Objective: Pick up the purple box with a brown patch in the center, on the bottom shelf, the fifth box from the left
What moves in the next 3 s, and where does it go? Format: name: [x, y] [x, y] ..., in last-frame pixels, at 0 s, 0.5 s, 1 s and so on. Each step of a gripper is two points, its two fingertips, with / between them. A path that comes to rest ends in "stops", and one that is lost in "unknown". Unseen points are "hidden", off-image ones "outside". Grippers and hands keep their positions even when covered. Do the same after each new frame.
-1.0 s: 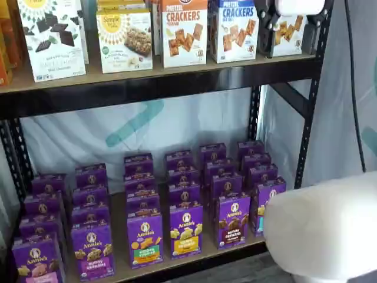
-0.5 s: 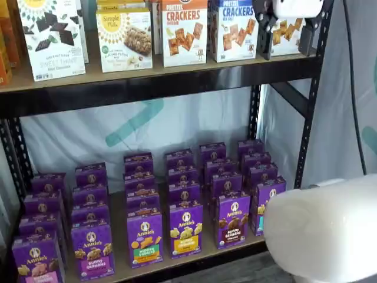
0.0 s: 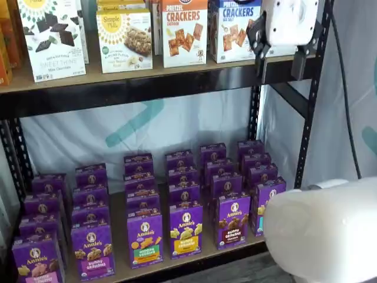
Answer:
white gripper with black fingers: [261, 83]/[298, 80] [252, 124]/[288, 121] [248, 164]/[281, 161] [244, 195]/[276, 192] [240, 218]/[272, 215] [237, 229]/[267, 225] [230, 236]/[261, 231]

